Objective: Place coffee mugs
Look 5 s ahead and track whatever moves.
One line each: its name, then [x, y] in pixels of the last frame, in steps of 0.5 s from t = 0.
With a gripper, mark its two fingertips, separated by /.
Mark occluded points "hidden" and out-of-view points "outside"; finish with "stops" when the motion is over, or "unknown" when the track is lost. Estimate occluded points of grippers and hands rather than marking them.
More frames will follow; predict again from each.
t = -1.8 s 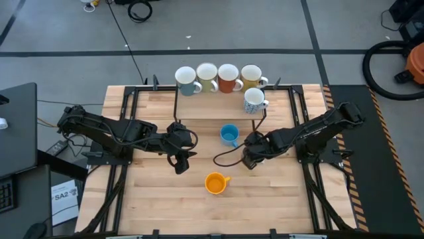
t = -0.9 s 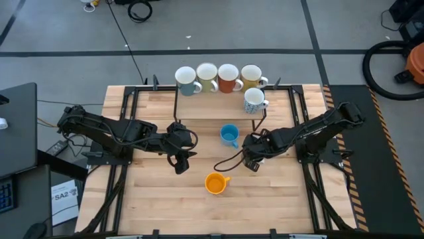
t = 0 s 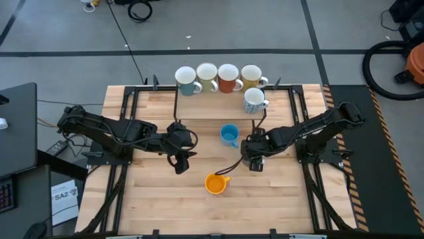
white mug with yellow pattern: [252, 153] [252, 153] [248, 159] [244, 159] [237, 144] [235, 119] [234, 103] [235, 102] [231, 103] stops
robot's left gripper: [195, 145]/[197, 153] [195, 145]/[197, 153] [195, 145]/[197, 153] [187, 142]/[188, 151] [191, 155]/[192, 163] stops
robot's right gripper: [249, 155]/[250, 147] [244, 157]/[243, 149] [243, 154]/[243, 152] [240, 153]/[240, 153] [236, 139]/[236, 139] [233, 102]/[233, 102] [236, 92]/[236, 92] [236, 91]/[236, 91] [232, 94]/[232, 93] [233, 92]/[233, 91] [233, 92]/[233, 90]

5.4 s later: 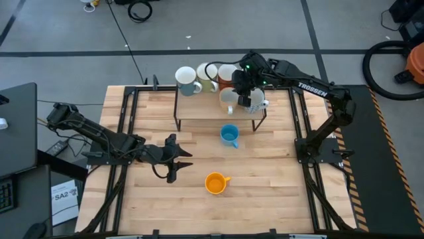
robot's left gripper: [193, 156]/[193, 164] [193, 156]/[193, 164] [193, 156]/[193, 164] [193, 156]/[193, 164] [193, 156]/[193, 164] [193, 156]/[193, 164] [197, 153]/[197, 161] [210, 157]/[211, 165] [223, 150]/[225, 158] [226, 138]/[228, 146] [229, 137]/[230, 144]
robot's right gripper: [233, 91]/[233, 87] [226, 98]/[226, 93] [225, 123]/[224, 118] [227, 119]/[227, 114] [233, 116]/[233, 111] [238, 115]/[238, 110] [240, 123]/[240, 117] [251, 142]/[250, 135] [257, 152]/[255, 146] [261, 156]/[260, 149] [267, 154]/[266, 148]

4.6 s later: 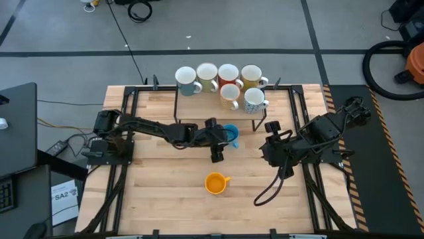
blue mug: [229, 135] [229, 135] [228, 136] [228, 136] [226, 135] [224, 134] [229, 136] [231, 137] [227, 128] [216, 112] [212, 104]
robot's left gripper: [227, 137]/[229, 144] [229, 137]/[230, 144] [228, 138]/[229, 145] [228, 142]/[228, 149] [227, 138]/[228, 142] [228, 139]/[228, 141] [232, 143]/[232, 144] [235, 145]/[235, 147] [231, 136]/[231, 137] [217, 117]/[218, 119] [213, 107]/[214, 108]
robot's right gripper: [262, 156]/[260, 150] [268, 156]/[267, 150] [265, 164]/[263, 159] [263, 168]/[262, 163] stops

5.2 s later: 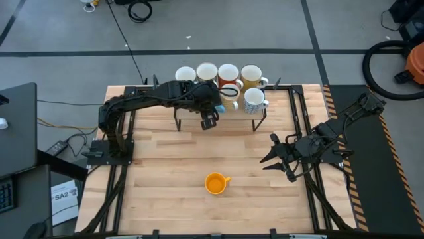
robot's left gripper: [214, 108]/[215, 109] [214, 105]/[214, 106] [214, 105]/[215, 107] [216, 106]/[217, 108] [216, 105]/[216, 108] [214, 101]/[216, 108] [213, 97]/[215, 105] [223, 115]/[224, 123] [221, 156]/[222, 166] [224, 189]/[226, 199] [227, 187]/[230, 195]

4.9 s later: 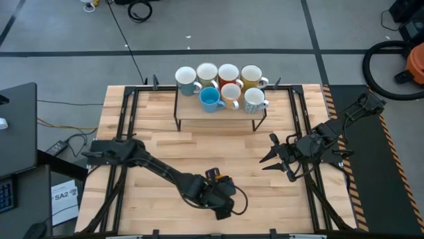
bright orange mug: [216, 183] [216, 183] [215, 183] [211, 180] [208, 176] [204, 163] [197, 137] [191, 117] [189, 103] [189, 101] [188, 105]
robot's left gripper: [227, 188]/[230, 196] [221, 182]/[224, 190] [221, 183]/[224, 191] [214, 185]/[215, 190] [205, 183]/[205, 184] [202, 172]/[201, 174] [195, 145]/[194, 147] [186, 122]/[186, 124] [186, 106]/[186, 108] [185, 107]/[184, 108] [185, 112]/[184, 113]

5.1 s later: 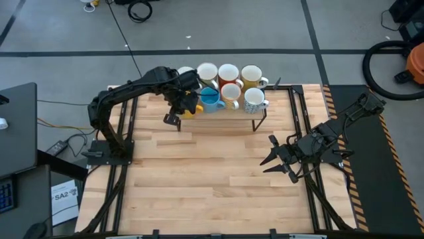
robot's left gripper: [185, 111]/[185, 113] [185, 107]/[185, 109] [185, 107]/[184, 110] [184, 103]/[183, 109] [185, 102]/[183, 108] [186, 97]/[184, 103] [198, 107]/[198, 114] [211, 131]/[210, 139] [179, 125]/[180, 134] [170, 133]/[170, 142] [194, 145]/[192, 153]
robot's right gripper: [263, 171]/[260, 166] [263, 171]/[260, 166] [263, 171]/[260, 166] [263, 171]/[260, 166] [263, 171]/[260, 166] [263, 171]/[260, 166] [258, 163]/[256, 157] [256, 148]/[255, 141] [271, 138]/[269, 131] [274, 138]/[272, 132] [276, 139]/[275, 133]

